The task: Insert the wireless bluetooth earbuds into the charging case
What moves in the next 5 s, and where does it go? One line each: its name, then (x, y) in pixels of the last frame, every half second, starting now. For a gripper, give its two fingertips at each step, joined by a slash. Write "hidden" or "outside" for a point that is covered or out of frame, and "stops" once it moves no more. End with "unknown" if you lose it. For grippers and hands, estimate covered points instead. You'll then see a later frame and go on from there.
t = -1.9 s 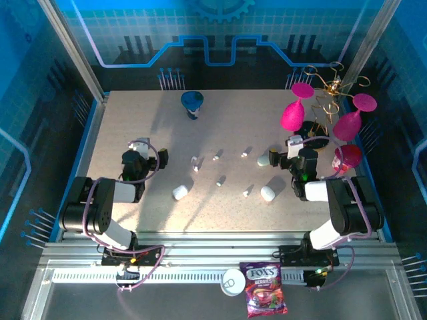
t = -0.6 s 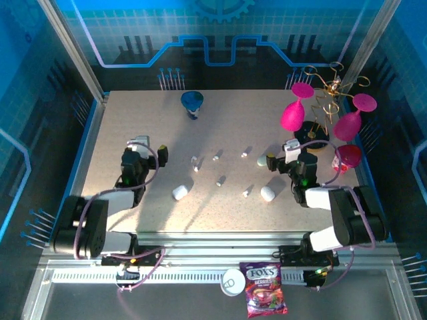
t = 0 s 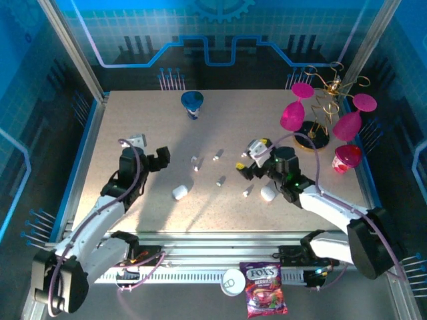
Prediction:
white earbud charging case: (180, 192) (180, 192) (180, 192) (180, 192) (182, 193) (197, 177) (210, 157) (212, 154) (211, 152) (212, 152) (218, 159)
robot's left gripper: (140, 153)/(163, 149) (135, 171)/(154, 159) (135, 175)/(152, 161) (136, 176)/(153, 162) (136, 176)/(153, 162) (145, 171)/(161, 159) (187, 163)/(200, 161) (206, 158)/(214, 158) (208, 155)/(213, 155) (211, 155)/(213, 155) (216, 160)/(217, 163)
robot's right gripper: (239, 162)/(256, 144) (200, 194)/(198, 170) (190, 198)/(184, 179) (187, 198)/(183, 185) (186, 195)/(183, 188) (198, 188)/(197, 180) (216, 159)/(218, 151) (216, 161)/(218, 152) (216, 159)/(218, 151) (216, 156)/(218, 148) (229, 163)/(233, 146)

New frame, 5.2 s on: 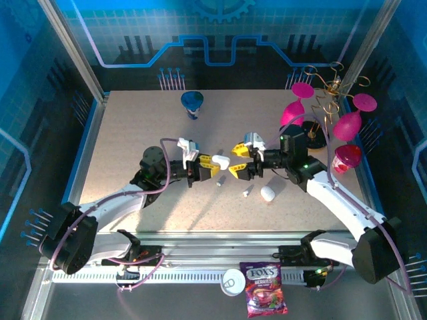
white earbud charging case: (220, 162) (221, 164) (221, 165) (222, 165) (222, 166) (223, 167) (221, 164) (218, 161) (207, 159) (192, 158) (192, 161)
robot's left gripper: (219, 164)/(219, 167) (222, 166)/(222, 170) (222, 165)/(223, 169) (223, 166)/(223, 171) (223, 165)/(223, 169) (223, 169)/(223, 174) (220, 165)/(221, 169) (217, 162)/(219, 166) (206, 159)/(208, 163) (191, 159)/(194, 164) (192, 162)/(194, 167)
robot's right gripper: (230, 168)/(232, 154) (227, 165)/(227, 163) (226, 166)/(226, 165) (227, 168)/(229, 156) (229, 162)/(233, 149) (232, 161)/(237, 145) (241, 159)/(257, 146) (247, 170)/(264, 167) (228, 170)/(243, 165) (199, 164)/(211, 159) (192, 168)/(197, 165)

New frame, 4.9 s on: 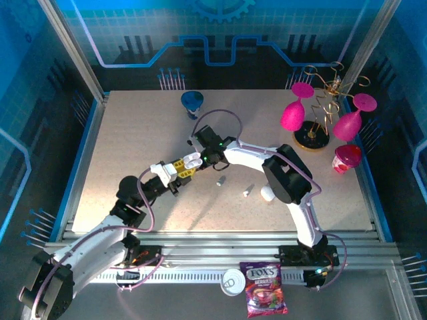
robot's right gripper: (192, 166)/(199, 162) (195, 169)/(197, 168) (209, 177)/(211, 175) (220, 173)/(222, 170) (227, 177)/(232, 169) (229, 175)/(242, 169) (223, 175)/(236, 173) (217, 172)/(229, 169) (225, 181)/(235, 177) (228, 187)/(239, 183) (226, 180)/(236, 176)

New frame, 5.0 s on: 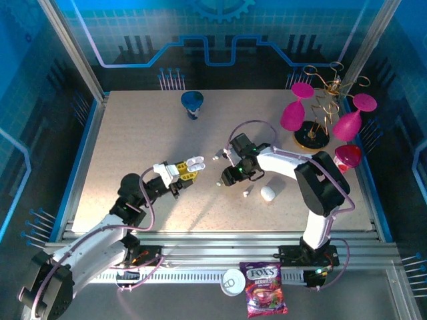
white earbud charging case: (195, 165) (197, 165) (196, 163) (196, 162) (196, 162) (195, 162) (196, 162) (199, 162) (200, 157) stops
robot's left gripper: (195, 166)/(197, 170) (197, 166)/(199, 171) (195, 164)/(198, 168) (195, 164)/(198, 168) (195, 164)/(198, 168) (194, 163)/(197, 167) (195, 163)/(198, 167) (199, 163)/(201, 167) (200, 159)/(203, 163) stops
robot's right gripper: (226, 182)/(236, 177) (226, 194)/(234, 189) (226, 179)/(236, 176) (226, 184)/(235, 182) (226, 184)/(233, 183) (229, 184)/(233, 183) (233, 175)/(237, 174) (223, 155)/(226, 153) (210, 151)/(212, 149) (206, 152)/(209, 150) (205, 153)/(208, 151)

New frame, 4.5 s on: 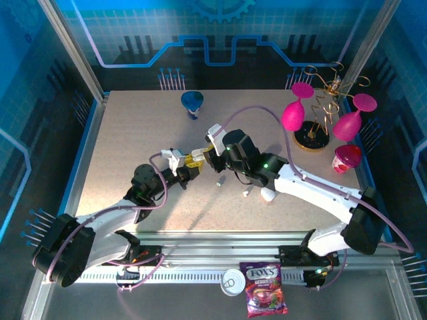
white wireless earbud: hidden hidden hidden (214, 157) (210, 155) (205, 154) (205, 154) (207, 154) (208, 153) hidden hidden
robot's right gripper: (206, 152)/(209, 150) (205, 153)/(208, 151) (201, 156)/(212, 147) (217, 150)/(227, 147) (213, 156)/(222, 152) (208, 157)/(217, 153) (209, 157)/(219, 151) (211, 155)/(219, 152) (210, 156)/(219, 152) (211, 150)/(220, 148) (214, 158)/(222, 157)

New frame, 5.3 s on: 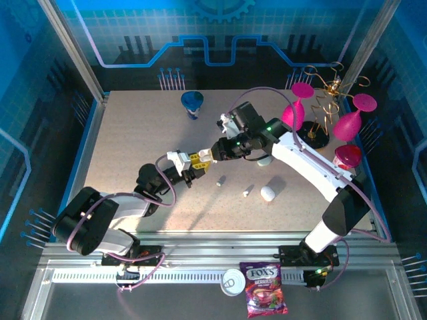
robot's right gripper: (213, 156)/(218, 156) (213, 156)/(217, 155) (211, 151)/(214, 150) (211, 152)/(214, 151) (210, 154)/(213, 153) (209, 155)/(215, 151) (211, 155)/(216, 152) (211, 155)/(217, 151) (208, 151)/(213, 148) (205, 154)/(210, 151) (209, 150)/(217, 146)

